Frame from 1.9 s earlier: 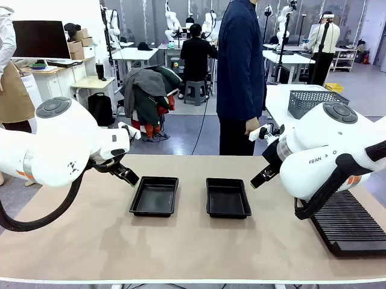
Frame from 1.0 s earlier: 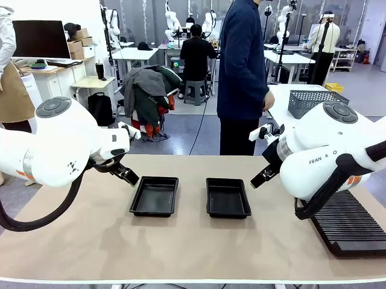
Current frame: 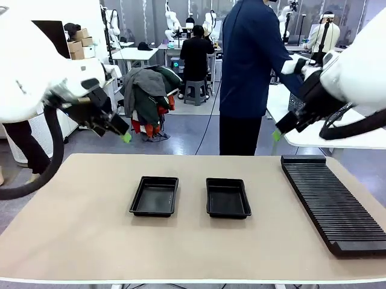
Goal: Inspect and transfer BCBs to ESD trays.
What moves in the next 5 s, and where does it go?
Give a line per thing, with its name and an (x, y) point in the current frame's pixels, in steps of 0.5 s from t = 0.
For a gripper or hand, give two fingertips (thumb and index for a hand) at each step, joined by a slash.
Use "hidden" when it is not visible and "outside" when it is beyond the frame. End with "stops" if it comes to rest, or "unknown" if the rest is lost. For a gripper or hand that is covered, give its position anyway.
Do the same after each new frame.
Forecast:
hand on the left: outside outside outside (312, 57)/(315, 62) (310, 53)/(314, 59) (297, 64)/(299, 69) (287, 74)/(289, 77) (287, 74)/(290, 78) (295, 70)/(297, 73) (300, 67)/(302, 71) (306, 66)/(309, 70)
hand on the right: outside outside outside (300, 56)/(305, 53) (301, 57)/(305, 53) (301, 62)/(311, 56) (302, 66)/(315, 59) (303, 68)/(316, 61) (301, 68)/(315, 61) (301, 69)/(310, 67) (300, 66)/(306, 64)
robot's left gripper: (128, 140)/(105, 134) (109, 110)/(85, 113) (90, 88)/(65, 100) (86, 76)/(62, 92) (85, 73)/(60, 90) (78, 67)/(52, 86) (68, 57)/(41, 77) (67, 50)/(36, 69) (66, 49)/(34, 67) stops
robot's right gripper: (296, 131)/(275, 138) (330, 107)/(309, 104) (363, 107)/(344, 92) outside/(371, 89) outside/(379, 87) outside outside outside outside stops

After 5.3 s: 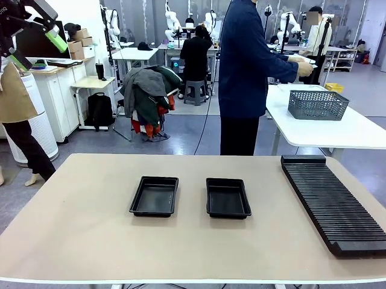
green circuit board: (308, 65) (309, 66) (309, 68) (308, 70) (308, 73) (310, 64) (309, 62) (310, 63) (310, 63) (306, 63) (288, 65)
hand on the left: (311, 64)/(313, 69) (311, 64)/(314, 69) (310, 66)/(313, 71) (309, 68)/(312, 74) (308, 70)/(311, 77) (310, 62)/(313, 71) (310, 63)/(310, 69) (310, 66)/(309, 70) (310, 67)/(310, 70) (306, 64)/(307, 69) (286, 58)/(292, 70)
hand on the right: (300, 64)/(305, 61) (300, 64)/(306, 61) (300, 64)/(305, 62) (300, 65)/(305, 63) (299, 66)/(305, 64) outside outside outside outside outside (281, 59)/(287, 58)

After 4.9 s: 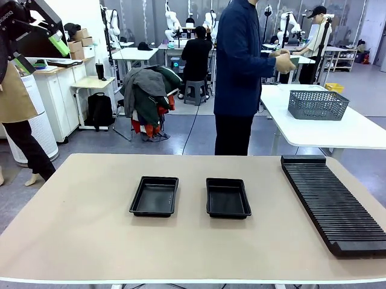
green circuit board: (291, 62) (278, 76) (304, 99) (331, 152) (333, 187) (332, 192) stops
hand on the left: (289, 55)/(296, 67) (276, 67)/(279, 81) (252, 100)/(254, 108) (229, 117)/(234, 119) (223, 117)/(227, 120) (216, 122)/(220, 125) (224, 123)/(228, 126) (245, 118)/(248, 122) (269, 108)/(270, 113) (300, 77)/(304, 84) (317, 89)/(317, 94)
hand on the right: (282, 57)/(289, 55) (276, 70)/(281, 71) (304, 91)/(310, 94) (329, 141)/(335, 145) (332, 177)/(336, 181) (333, 165)/(343, 171) outside outside outside outside outside
robot's right gripper: outside outside outside outside outside outside outside outside outside outside (376, 134)/(384, 151)

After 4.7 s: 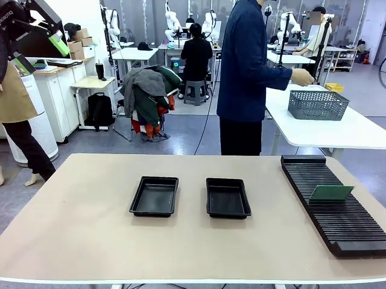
green circuit board: hidden hidden hidden hidden (326, 87) (316, 73) (314, 67) (317, 66) (318, 68) (315, 70) (312, 71)
hand on the left: (311, 77)/(314, 82) (321, 98)/(319, 102) (316, 100)/(315, 104) (325, 90)/(323, 96) (332, 77)/(331, 85) (317, 65)/(321, 71) (316, 56)/(319, 64) (303, 70)/(303, 76) (298, 77)/(298, 82) (301, 73)/(301, 78) (303, 70)/(304, 75)
hand on the right: outside outside outside outside outside (306, 61)/(312, 58) (305, 62)/(312, 57) (308, 67)/(320, 60) (308, 70)/(322, 63) (306, 70)/(320, 65) (304, 70)/(317, 67)
robot's right gripper: outside (368, 141)/(378, 161) (354, 158)/(365, 178) (341, 170)/(354, 189) (334, 175)/(348, 195) (332, 179)/(346, 199) (331, 180)/(344, 199) (331, 180)/(343, 199) (330, 180)/(342, 198) (330, 182)/(341, 197) (330, 184)/(339, 197)

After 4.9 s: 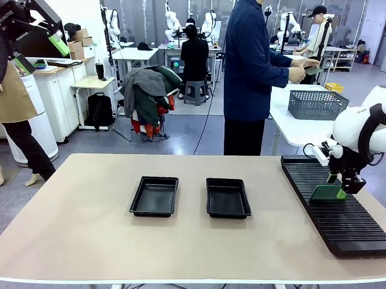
green circuit board: (332, 193) (332, 193) (332, 193) (331, 192) (331, 192) (332, 189) (337, 182) (343, 175) (362, 144) (385, 108) (384, 108)
hand on the left: (303, 70)/(304, 75) (304, 71)/(306, 76) (311, 69)/(312, 74) (315, 68)/(316, 73) (315, 68)/(316, 73) (315, 68)/(316, 73) (315, 68)/(317, 74) (315, 67)/(318, 74) (306, 68)/(309, 73) (295, 69)/(296, 70) (293, 69)/(296, 70)
hand on the right: (305, 70)/(318, 66) (304, 72)/(313, 72) (304, 69)/(310, 68) (304, 67)/(310, 65) (303, 67)/(309, 65) (303, 67)/(309, 65) outside outside outside (314, 66)/(314, 72) (312, 66)/(312, 72)
robot's right gripper: (330, 184)/(339, 197) (331, 185)/(338, 196) (333, 187)/(338, 194) (334, 190)/(337, 194) (335, 191)/(336, 193) (336, 192)/(336, 192) (336, 192)/(336, 193) (343, 181)/(344, 182) (378, 143)/(378, 144) outside outside

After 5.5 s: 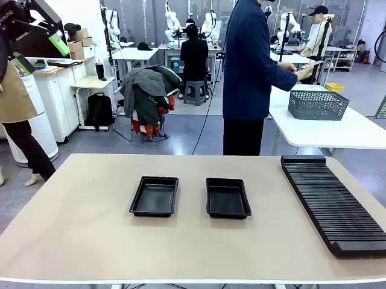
green circuit board: (384, 108) (367, 111) (319, 119) (261, 134) (211, 149) (172, 162) (156, 173) (153, 182) (150, 192) (149, 195) (149, 196)
green circuit board: (312, 64) (303, 62) (297, 61) hidden hidden hidden hidden hidden hidden hidden hidden
hand on the left: (293, 69)/(296, 70) (296, 65)/(298, 68) (295, 63)/(297, 68) outside outside (291, 73)/(293, 78) outside outside outside outside outside
hand on the right: (312, 67)/(312, 72) (301, 64)/(304, 64) (293, 63)/(298, 60) outside outside outside outside outside outside outside outside
robot's right gripper: outside outside (331, 120)/(331, 120) (265, 138)/(265, 138) (205, 156)/(205, 156) (170, 164)/(170, 164) (155, 175)/(155, 175) (152, 188)/(151, 187) (151, 193)/(150, 192) stops

